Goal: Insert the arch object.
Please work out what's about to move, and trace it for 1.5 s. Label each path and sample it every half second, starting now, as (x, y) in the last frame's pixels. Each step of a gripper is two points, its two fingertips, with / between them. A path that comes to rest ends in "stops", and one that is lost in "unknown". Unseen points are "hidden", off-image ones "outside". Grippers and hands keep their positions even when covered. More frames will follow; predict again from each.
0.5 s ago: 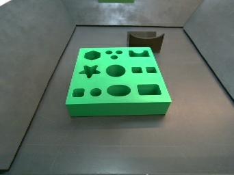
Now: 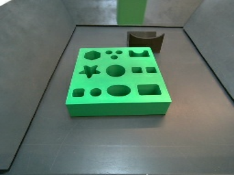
green arch block: (132, 5) (132, 21) (140, 34) (143, 39)
robot gripper: outside (119, 15)/(147, 14) (128, 27)/(154, 28) (132, 35)/(156, 36)

